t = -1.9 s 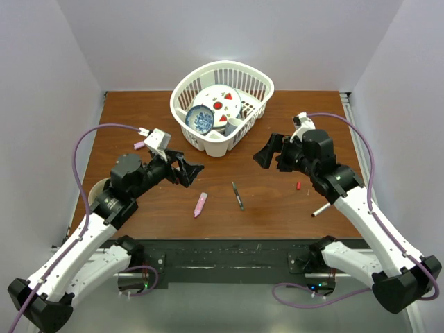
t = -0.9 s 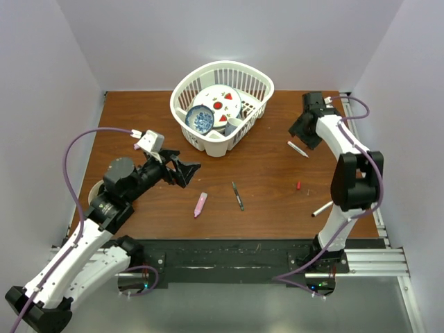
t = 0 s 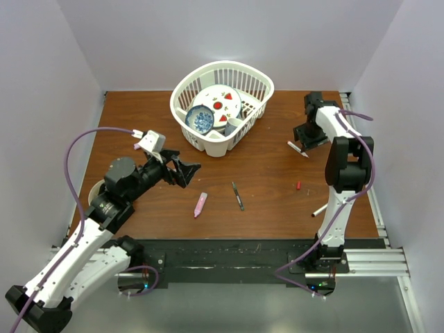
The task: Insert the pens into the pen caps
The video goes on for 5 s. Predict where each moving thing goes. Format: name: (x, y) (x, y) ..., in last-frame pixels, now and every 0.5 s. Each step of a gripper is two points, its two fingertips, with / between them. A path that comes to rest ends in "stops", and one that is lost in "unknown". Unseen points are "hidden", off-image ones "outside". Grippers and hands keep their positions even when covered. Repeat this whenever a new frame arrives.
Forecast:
white marker with red tip: (298, 149) (298, 149) (294, 148) (293, 157) (283, 171) (254, 165) (248, 165) (245, 166) (224, 156) (199, 148) (189, 147)
robot's left gripper: (179, 152)/(199, 163) (180, 152)/(200, 164) (180, 152)/(200, 164) (180, 152)/(200, 164) (199, 163)/(212, 171) (224, 166)/(231, 172) (239, 171)/(244, 176) (247, 174)/(248, 174) (231, 164)/(231, 164) (198, 158)/(198, 158) (189, 156)/(190, 156)
robot's right gripper: (298, 141)/(303, 151) (303, 145)/(307, 155) (302, 148)/(304, 155) (301, 153)/(301, 153) (289, 163)/(290, 163) (259, 150)/(259, 151) (251, 151)/(252, 152) (248, 152)/(249, 153) (270, 148)/(280, 153) (305, 166)/(308, 167) (306, 182)/(307, 183)

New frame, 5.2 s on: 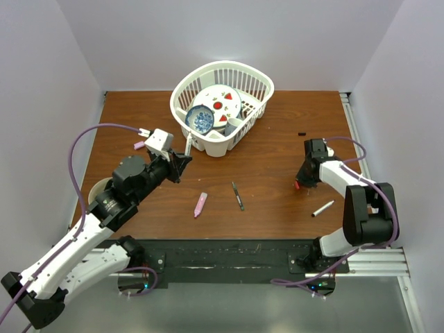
white marker with red tip: (188, 147) (187, 147) (187, 147) (187, 147) (187, 147) (190, 149) (211, 164) (228, 180) (230, 180) stops
red pen cap: (297, 185) (294, 189) (294, 190) (293, 190) (293, 189) (291, 188) (282, 183) (256, 156) (248, 155) (241, 156) (239, 160)
robot's left gripper: (189, 155)/(189, 155) (188, 155)/(188, 155) (188, 155)/(188, 155) (187, 155)/(188, 155) (187, 155)/(188, 155) (188, 156)/(189, 156) (212, 173)/(212, 173) (228, 189)/(229, 189) (234, 188)/(234, 188) stops
robot's right gripper: (301, 182)/(302, 183) (292, 184)/(293, 185) (292, 181)/(296, 185) (294, 184)/(298, 189) (293, 186)/(296, 191) (294, 187)/(295, 189) (282, 179)/(283, 180) (258, 152)/(259, 153) (244, 147)/(245, 147) (240, 151)/(241, 151) (238, 158)/(239, 158)

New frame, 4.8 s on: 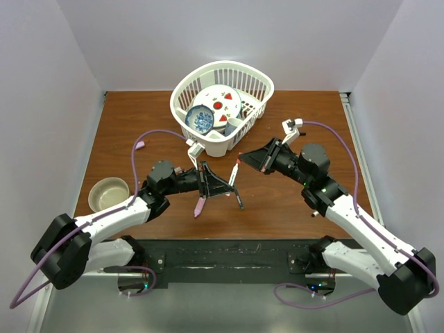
white marker with red tip: (233, 178) (233, 180) (232, 176) (230, 176) (230, 177) (233, 182) (233, 182) (228, 182) (224, 181) (222, 178) (213, 168)
red pen cap: (239, 159) (238, 163) (237, 159) (235, 158) (234, 160) (238, 166) (239, 167) (235, 166) (231, 165) (232, 162) (217, 151)
robot's left gripper: (234, 188)/(234, 188) (234, 189)/(234, 189) (234, 185)/(234, 185) (232, 184)/(232, 184) (231, 185)/(231, 185) (234, 190)/(234, 190) (235, 190)/(235, 190) (230, 189)/(230, 189) (226, 186)/(225, 187) (223, 184)/(223, 184) (213, 169)/(213, 169)
robot's right gripper: (240, 156)/(240, 156) (237, 163)/(238, 163) (233, 167)/(238, 167) (232, 159)/(239, 159) (232, 157)/(234, 157) (235, 167)/(236, 167) (236, 169)/(236, 169) (229, 170)/(230, 170) (223, 169)/(223, 168) (226, 167)/(228, 166) (212, 183)/(221, 178)

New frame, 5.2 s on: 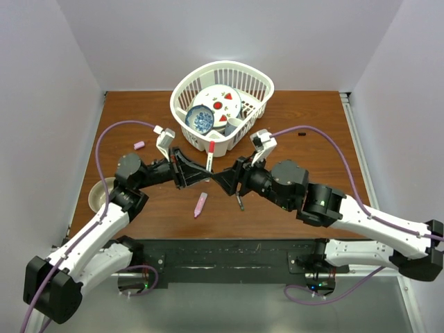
white marker with red tip: (210, 164) (209, 169) (229, 167) (264, 175) (270, 191) (273, 192) (273, 192) (273, 192) hidden hidden hidden
red pen cap: (212, 146) (211, 152) (230, 151) (262, 148) hidden hidden hidden hidden hidden hidden hidden
thin green pen: (238, 196) (238, 196) (238, 196) (238, 196) (238, 196) (238, 196) (238, 196) (238, 196) hidden (221, 185) (219, 182)
robot's left gripper: (212, 172)/(212, 172) (211, 178)/(211, 178) (209, 174)/(213, 184) (195, 171)/(208, 178) (178, 165)/(195, 173) (172, 164)/(190, 171) (172, 164)/(191, 171) (173, 165)/(191, 171) (179, 167)/(195, 170) (201, 168)/(212, 169) (221, 172)/(221, 172)
robot's right gripper: (213, 175)/(223, 170) (205, 165)/(209, 164) (219, 160)/(220, 159) (261, 175)/(263, 174) (271, 187)/(273, 187) (270, 187)/(276, 186) (246, 191)/(253, 189) (238, 204)/(244, 203) (242, 205)/(243, 205) (227, 198)/(227, 198) (220, 197)/(221, 196)

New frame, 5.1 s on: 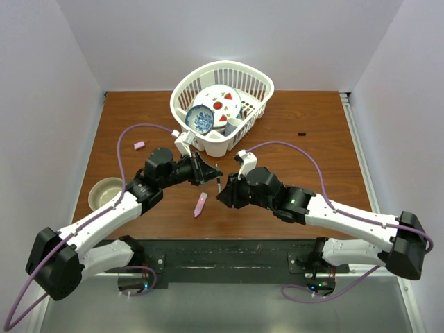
thin green pen: (219, 181) (219, 185) (230, 185) (250, 185) (266, 186) (276, 186) (281, 184) stops
robot's left gripper: (221, 172)/(221, 172) (223, 177)/(223, 177) (203, 151)/(215, 155) (178, 154)/(191, 160) (174, 164)/(183, 175) (172, 169)/(178, 179) (173, 168)/(178, 177) (176, 173)/(178, 176) (173, 177)/(177, 181) (176, 172)/(180, 177) (178, 174)/(181, 177)
robot's right gripper: (217, 197)/(221, 195) (217, 197)/(218, 196) (226, 194)/(226, 194) (248, 192)/(248, 192) (259, 197)/(259, 197) (270, 195)/(270, 195) (274, 193)/(274, 193) stops

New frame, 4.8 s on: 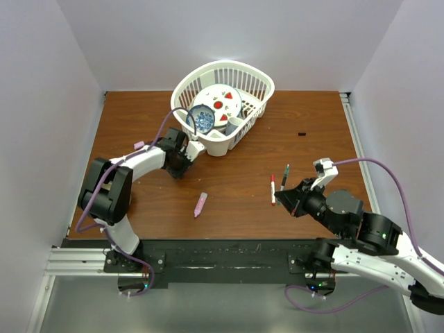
thin green pen: (283, 184) (279, 185) (260, 186) (231, 186) (217, 184) (214, 183) (211, 181) stops
robot's left gripper: (177, 173)/(181, 176) (181, 176)/(181, 176) (181, 173)/(181, 173) (204, 154)/(204, 154) (205, 153)/(205, 153) (205, 153)/(205, 153) (206, 155)/(206, 155) (206, 159)/(206, 159) (206, 159)/(210, 162) (206, 146)/(212, 151) (214, 152)/(215, 152)
robot's right gripper: (276, 192)/(276, 192) (274, 193)/(274, 193) (263, 193)/(264, 193) (227, 195)/(228, 195) (211, 192)/(211, 191) (208, 191)/(209, 191) (208, 191)/(208, 190) (209, 187)/(209, 187) (209, 185)/(209, 185) (209, 189)/(209, 189) (212, 187)/(213, 187)

